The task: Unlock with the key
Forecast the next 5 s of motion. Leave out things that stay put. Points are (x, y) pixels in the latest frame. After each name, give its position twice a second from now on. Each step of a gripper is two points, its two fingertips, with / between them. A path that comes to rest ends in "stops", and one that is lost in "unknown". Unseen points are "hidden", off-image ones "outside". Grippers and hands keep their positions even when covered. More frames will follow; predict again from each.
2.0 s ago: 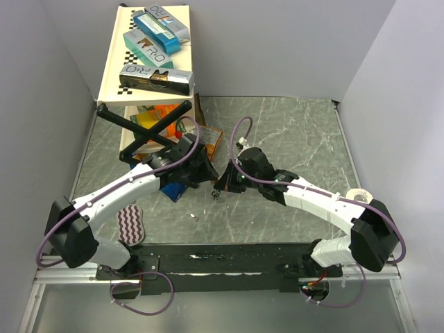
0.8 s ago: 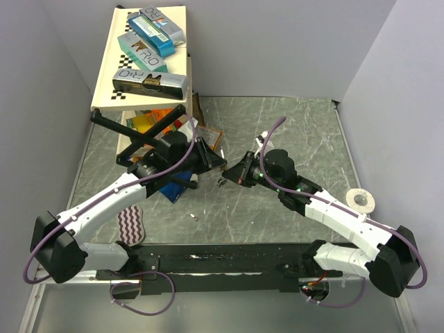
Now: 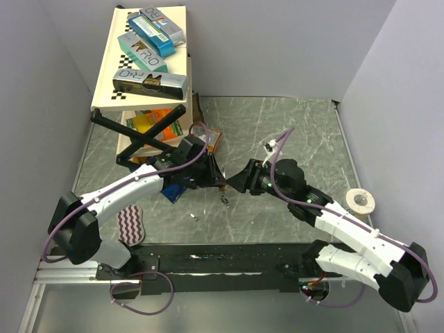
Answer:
long-shackle brass padlock: (223, 184) (226, 191) (226, 193) (224, 194) (217, 194) (218, 186) (218, 180) (218, 176) (219, 174) (220, 173) hidden
key with black-and-white charm: (224, 199) (223, 207) (223, 207) (222, 207) (214, 207) (219, 197) (222, 191) stops
robot's left gripper: (221, 184)/(225, 182) (224, 191)/(227, 192) (226, 191)/(228, 192) (222, 190)/(225, 191) (214, 193)/(218, 194) (215, 185)/(220, 185) (215, 180)/(219, 181) (215, 173)/(219, 173) (210, 171)/(226, 172) (212, 165)/(234, 167) (223, 174)/(245, 182)
robot's right gripper: (227, 180)/(237, 181) (229, 173)/(238, 171) (224, 180)/(226, 178) (224, 181)/(224, 181) (219, 185)/(219, 185) (221, 177)/(221, 177) (221, 171)/(225, 171) (225, 165)/(234, 167) (231, 162)/(241, 163) (241, 167)/(252, 168) (254, 180)/(266, 180)

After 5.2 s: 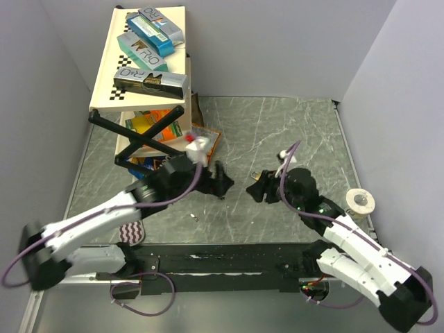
robot's left gripper: (212, 174)/(233, 181) (178, 193)/(197, 193) (167, 197)/(188, 195) (165, 198)/(187, 197) (164, 198)/(186, 197) (164, 199)/(186, 198) (165, 199)/(187, 199) (165, 198)/(187, 198) (169, 196)/(190, 196) (164, 198)/(186, 196) (162, 197)/(184, 194)
robot's right gripper: (247, 189)/(259, 187) (205, 215)/(215, 212) (193, 224)/(201, 223) (190, 222)/(197, 221) (195, 220)/(202, 220) (193, 216)/(199, 216) (198, 217)/(199, 217) (202, 218)/(202, 218) (205, 216)/(205, 216) (197, 221)/(205, 220) (195, 222)/(201, 221)

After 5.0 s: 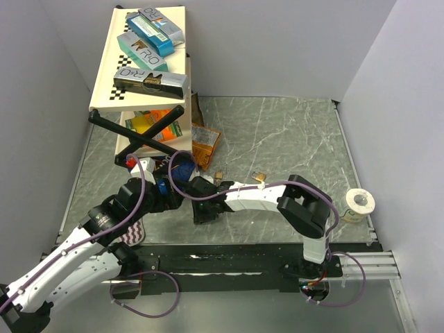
small silver key: hidden (195, 218) hidden hidden (216, 180) hidden hidden hidden hidden hidden (200, 189)
robot's left gripper: (161, 196)/(183, 194) (160, 197)/(182, 194) (167, 185)/(187, 181) (188, 185)/(201, 173) (203, 198)/(213, 182) (209, 199)/(216, 179) (210, 195)/(214, 178) (208, 191)/(211, 178) (206, 190)/(208, 179) (205, 187)/(206, 181) (204, 185)/(204, 185)
robot's right gripper: (196, 222)/(201, 221) (199, 222)/(199, 222) (208, 203)/(208, 203) (219, 182)/(219, 182) (218, 179)/(218, 179) (210, 187)/(210, 187) (202, 193)/(202, 193) stops

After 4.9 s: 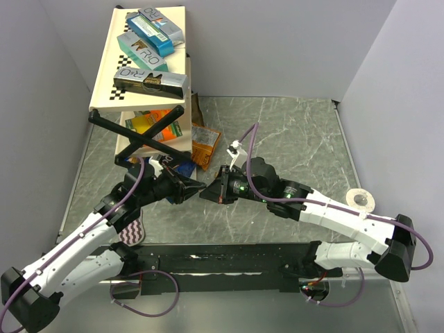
robot's left gripper: (204, 184)/(204, 184) (199, 178)/(199, 178) (198, 172)/(198, 172) (199, 171)/(199, 171) (199, 170)/(199, 170) (200, 175)/(201, 169) (206, 181)/(208, 173) (209, 182)/(210, 178) stops
robot's right gripper: (201, 195)/(201, 195) (204, 194)/(214, 194) (194, 188)/(202, 188) (190, 186)/(194, 186) (192, 182)/(192, 182) (197, 184)/(197, 184) (200, 193)/(200, 193) (203, 196)/(203, 196) (205, 193)/(205, 193) (206, 193)/(206, 193) (209, 189)/(214, 189)

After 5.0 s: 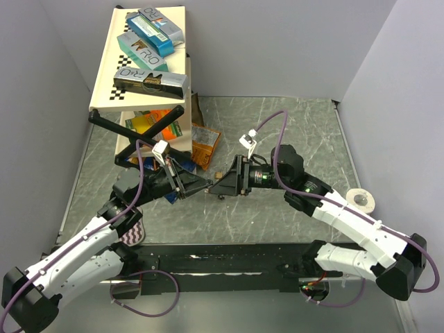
small silver key: (207, 189) (209, 187) (211, 183) (233, 176) (270, 163) (282, 159) (281, 159) (279, 158) stops
robot's left gripper: (211, 181)/(211, 181) (211, 180)/(211, 180) (210, 181)/(211, 179) (219, 185)/(231, 178) (252, 191)/(270, 183) (249, 194)/(266, 187) (254, 180)/(266, 177) (259, 170)/(272, 168) (258, 172)/(273, 178) (253, 172)/(268, 181) (254, 170)/(270, 179)
robot's right gripper: (209, 189)/(214, 189) (203, 190)/(205, 190) (203, 190)/(203, 190) (236, 178)/(236, 178) (277, 163)/(277, 163) (282, 162)/(282, 162) (279, 162)/(279, 162) (278, 163)/(278, 163) (276, 166)/(276, 166) stops

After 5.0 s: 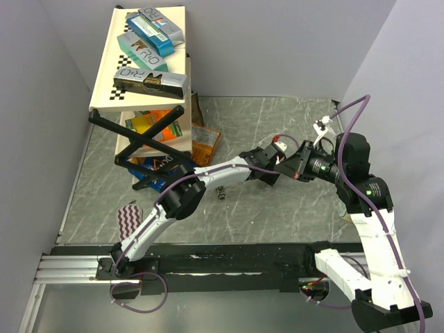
small silver key: (277, 161) (277, 162) (276, 163) (276, 163) (276, 163) (274, 172) (266, 194) (262, 207) (260, 211) (259, 212) hidden
robot's left gripper: (254, 170)/(270, 179) (253, 166)/(268, 174) (254, 168)/(268, 176) (253, 172)/(267, 180) (256, 173)/(266, 180) (254, 178)/(261, 181) (246, 197)/(254, 197) (251, 207)/(258, 205) stops
robot's right gripper: (276, 167)/(276, 167) (276, 167)/(276, 167) (275, 168)/(275, 168) (275, 168)/(275, 168) (275, 168)/(275, 168) (273, 173)/(273, 173) (265, 202)/(265, 202) (261, 214)/(261, 214) (259, 216)/(259, 216) (258, 217)/(258, 217) (256, 219)/(256, 219)

